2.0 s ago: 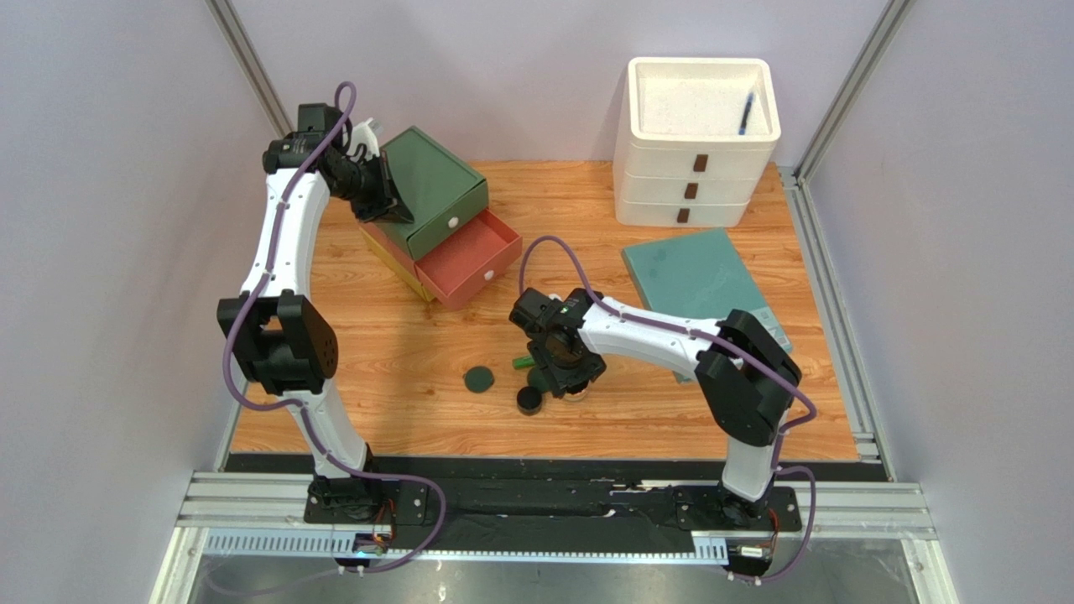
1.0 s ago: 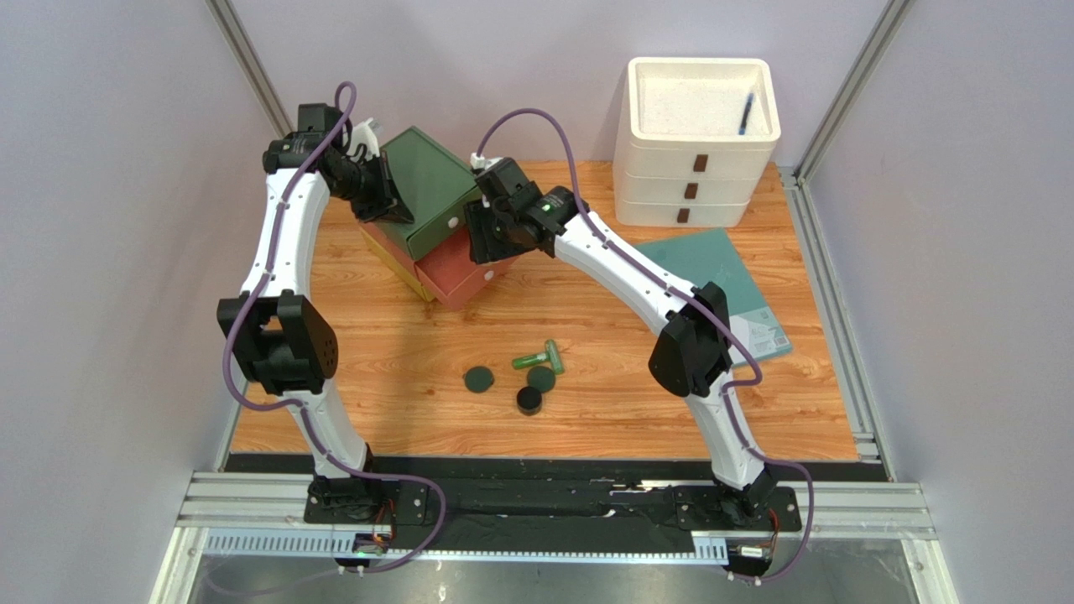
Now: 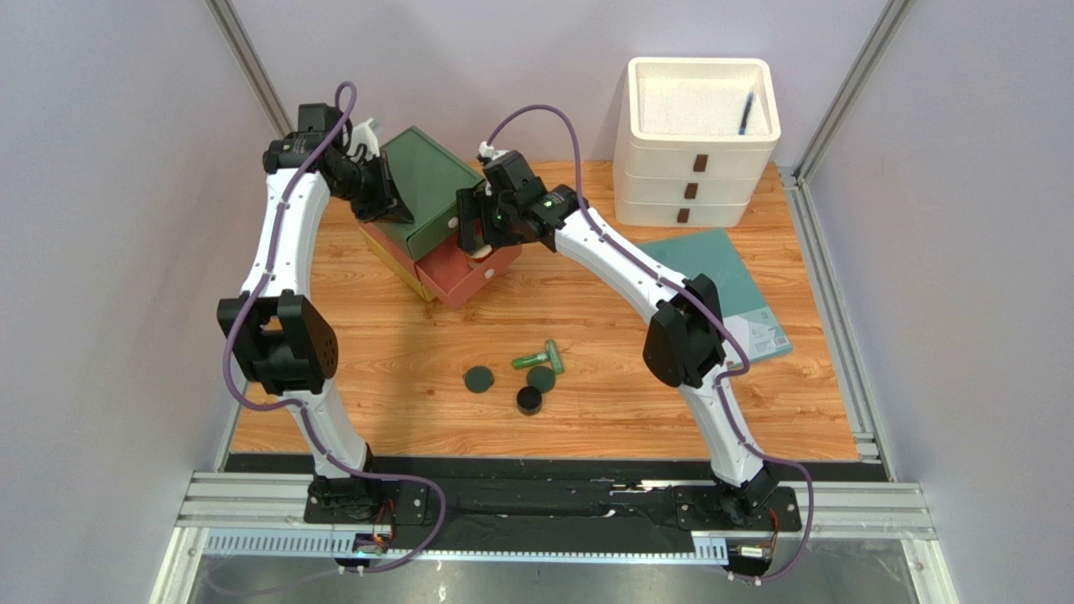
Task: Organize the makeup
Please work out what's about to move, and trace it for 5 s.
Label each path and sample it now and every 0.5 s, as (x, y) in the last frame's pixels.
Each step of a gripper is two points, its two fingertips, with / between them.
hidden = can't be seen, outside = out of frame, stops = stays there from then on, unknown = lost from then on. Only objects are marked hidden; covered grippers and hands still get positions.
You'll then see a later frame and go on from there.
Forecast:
black round jar: (529, 399) (529, 399) (529, 399) (529, 399) hidden hidden hidden (450, 282) stops
robot's right gripper: (462, 244)/(501, 239) (482, 267)/(522, 253) (516, 410)/(547, 378) (522, 415)/(545, 392) (523, 399)/(537, 385) (465, 272)/(483, 261) (447, 261)/(465, 252) (430, 268)/(471, 249) (493, 320)/(527, 300) (533, 376)/(559, 359) (526, 391)/(550, 375)

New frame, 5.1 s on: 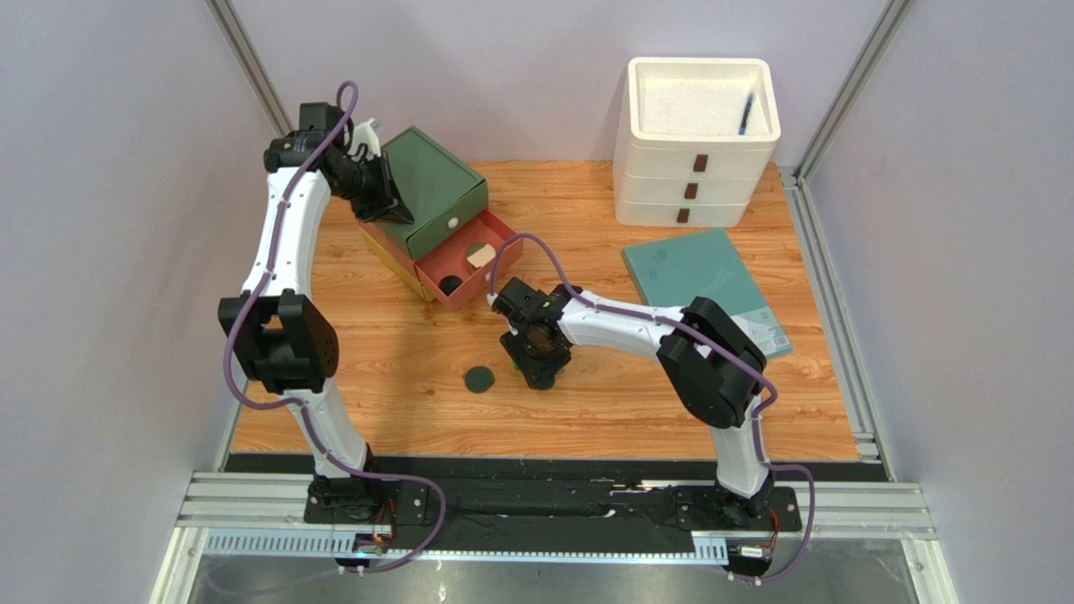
dark green round compact: (540, 379) (533, 371) (488, 324) (450, 261) (438, 273) (440, 275) (440, 275) (440, 275) hidden (440, 275) hidden
robot's right gripper: (532, 387)/(547, 377) (535, 383)/(535, 383) (462, 298)/(462, 298) (434, 270)/(454, 266) (441, 274)/(473, 265) (460, 401)/(484, 372) (474, 393)/(493, 371) (484, 379)/(484, 379) (463, 297)/(463, 297) (437, 278)/(473, 256) (482, 267)/(482, 267)

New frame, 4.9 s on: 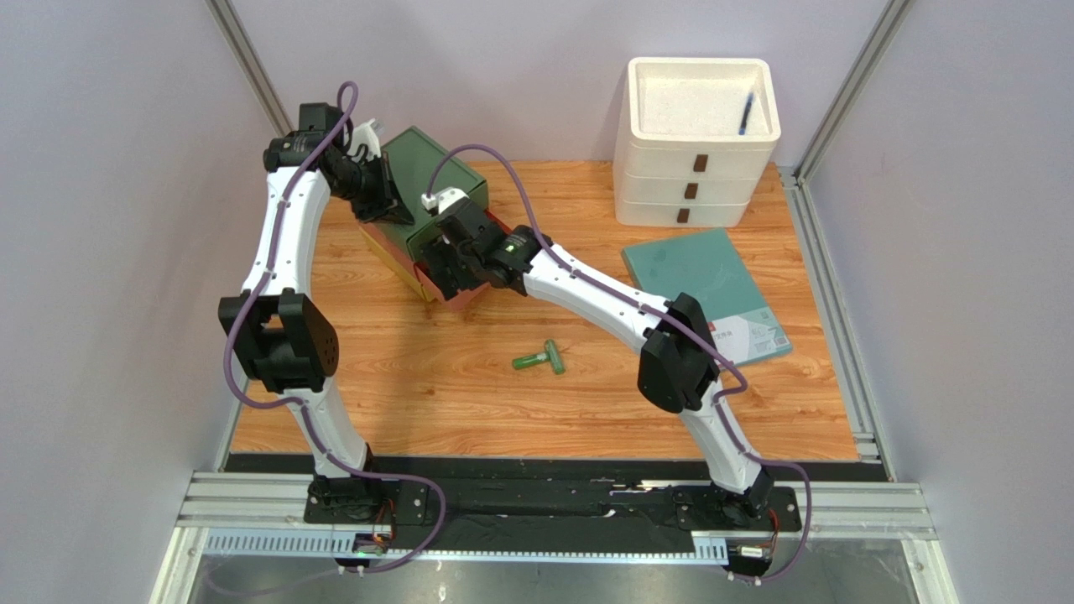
red drawer: (467, 260) (465, 257) (462, 255) (449, 246) (433, 235) stops
robot's right gripper: (449, 283)/(482, 264) (508, 259)/(508, 259) (487, 286)/(487, 286) (464, 262)/(464, 262) (433, 243)/(433, 243) (448, 260)/(448, 261) (445, 258)/(445, 258) (452, 267)/(455, 270) (462, 271)/(472, 287) (460, 268)/(465, 283) (459, 259)/(461, 271)

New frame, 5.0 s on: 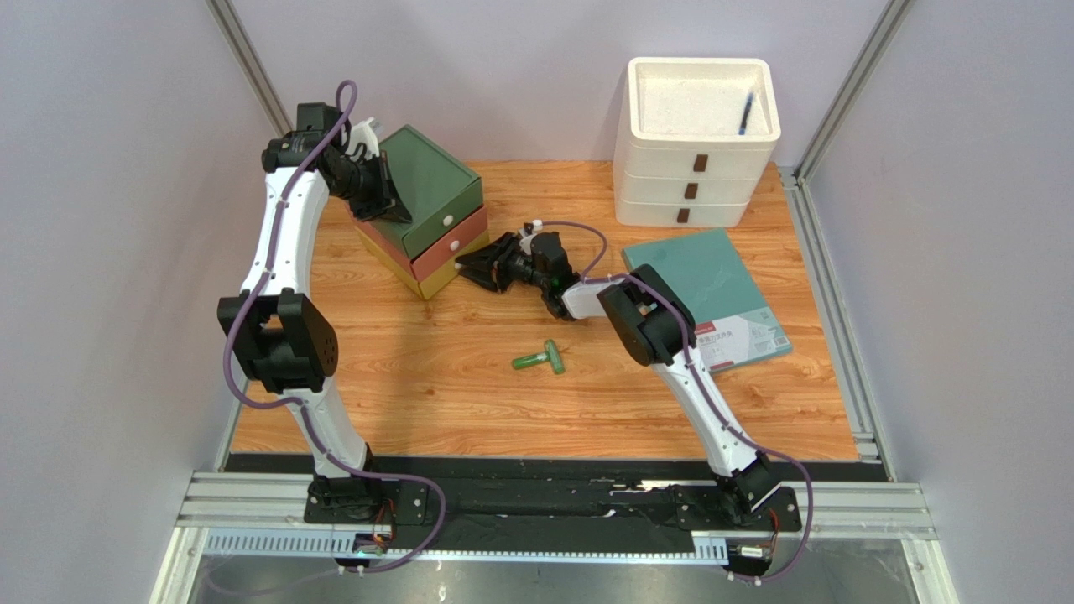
yellow drawer: (431, 250) (431, 250) (430, 248) (430, 248) (430, 248) (430, 248) (429, 248) (427, 248) (425, 247) (437, 254) (461, 267)
robot's right gripper: (459, 259)/(461, 269) (460, 257)/(462, 266) (461, 259)/(462, 262) (468, 262)/(468, 263) (469, 250)/(470, 263) (458, 258)/(460, 269) (457, 253)/(458, 266) (455, 257)/(456, 265) (458, 260)/(459, 264) (473, 265)/(475, 268) (491, 270)/(502, 281)

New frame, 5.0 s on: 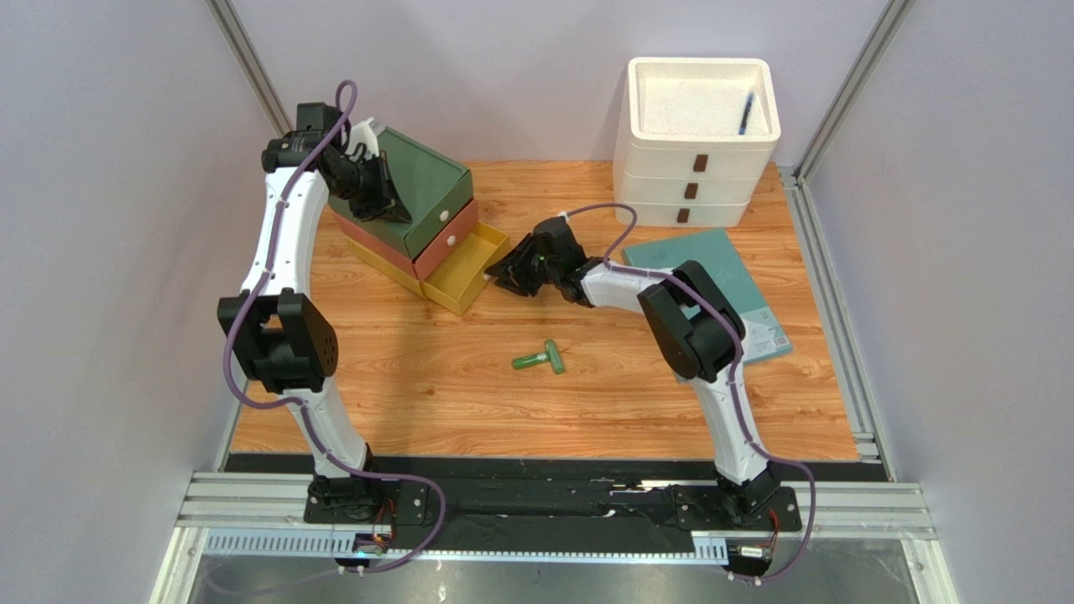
robot's right gripper: (490, 271)/(497, 280) (512, 267)/(544, 271) (547, 353)/(580, 343) (553, 367)/(576, 359) (566, 369)/(567, 369) (559, 340)/(560, 340) (501, 283)/(502, 282) (463, 271)/(466, 271) (453, 280)/(482, 279) (501, 325)/(534, 315) (529, 365)/(558, 339)

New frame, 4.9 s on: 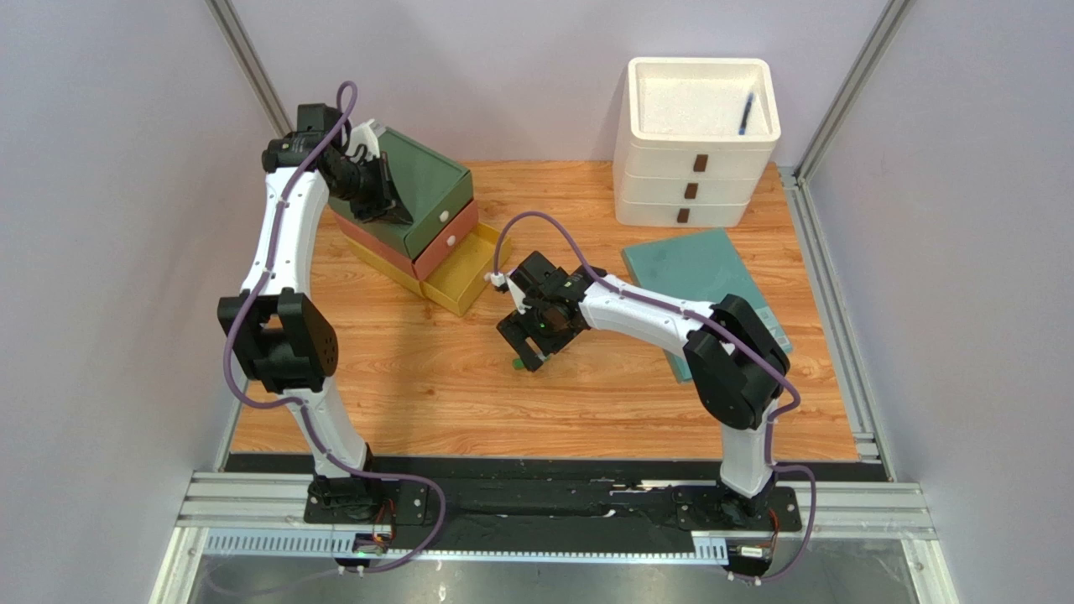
green makeup tube: (530, 361) (530, 361) (530, 361) (532, 362) (523, 350) (472, 277) (458, 274) (448, 275) (445, 275) hidden hidden
yellow drawer: (461, 267) (461, 267) (461, 267) (461, 267) (461, 267) (461, 267) (461, 267) (461, 267) (461, 267) (430, 250) (426, 248)
robot's right gripper: (530, 368)/(559, 343) (518, 359)/(544, 329) (518, 371)/(540, 342) (523, 376)/(538, 356) (527, 362)/(527, 361) (478, 290)/(479, 289) (455, 277)/(477, 271) (483, 270)/(484, 270) (499, 282)/(499, 282) (463, 260)/(463, 260) (456, 281)/(456, 281)

